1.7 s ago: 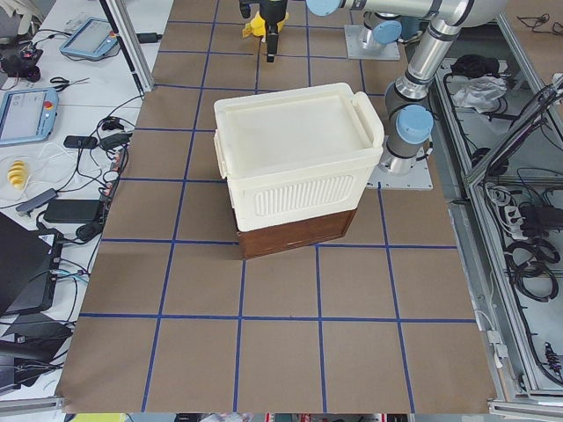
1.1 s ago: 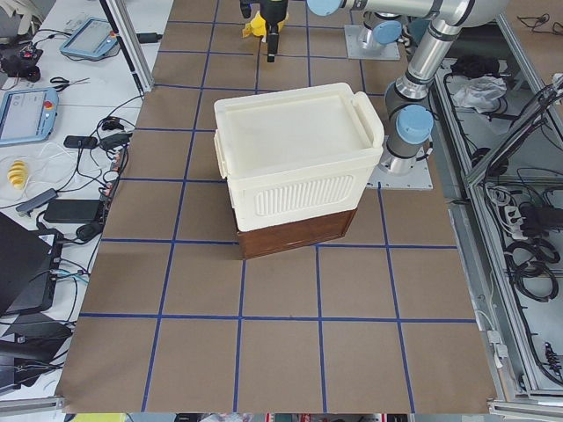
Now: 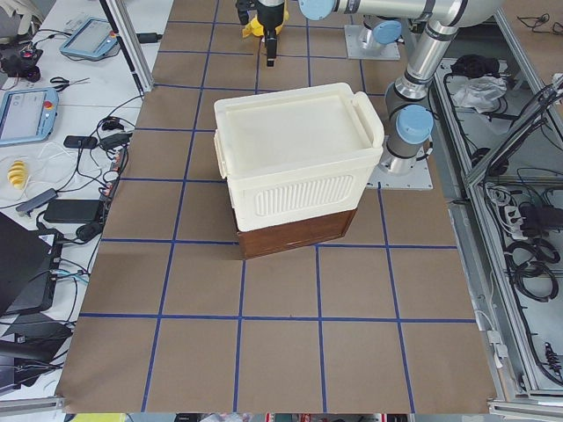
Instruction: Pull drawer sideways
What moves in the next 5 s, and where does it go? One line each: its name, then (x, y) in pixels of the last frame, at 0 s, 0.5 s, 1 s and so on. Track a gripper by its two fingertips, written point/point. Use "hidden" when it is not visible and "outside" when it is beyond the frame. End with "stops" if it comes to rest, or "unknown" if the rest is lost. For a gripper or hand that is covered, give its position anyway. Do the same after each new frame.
black two-finger gripper: (270, 66)/(270, 57) (275, 82)/(274, 73) (280, 97)/(278, 88) (281, 112)/(279, 103) (278, 124)/(276, 116) (275, 137)/(273, 129) (274, 144)/(272, 135) (274, 149)/(272, 141) stops

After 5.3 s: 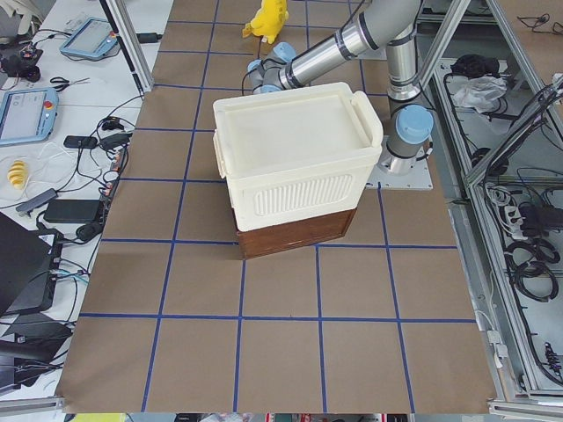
black two-finger gripper: (274, 149)/(272, 144) (274, 146)/(272, 142) (274, 143)/(272, 139) (274, 140)/(272, 136) (274, 137)/(272, 133) (273, 133)/(272, 129) (273, 129)/(272, 124) (272, 125)/(271, 121) (271, 123)/(270, 118) (270, 121)/(269, 115) (270, 120)/(269, 113)

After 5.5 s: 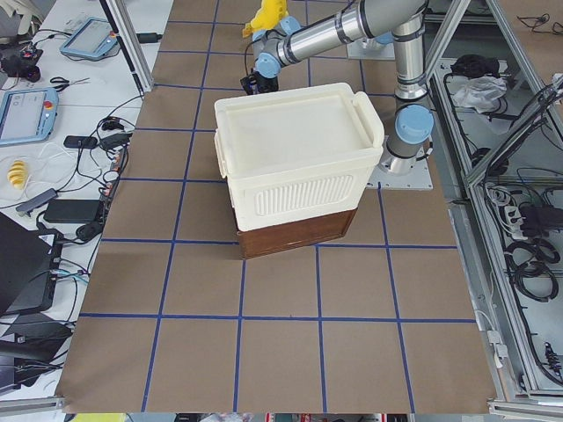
black two-finger gripper: (270, 119)/(269, 111) (271, 117)/(270, 109) (272, 116)/(271, 107) (272, 114)/(271, 105) (273, 112)/(272, 103) (277, 98)/(276, 89) (283, 80)/(282, 72) (288, 63)/(287, 54) (286, 65)/(285, 56) (284, 67)/(283, 58) (281, 69)/(281, 60)

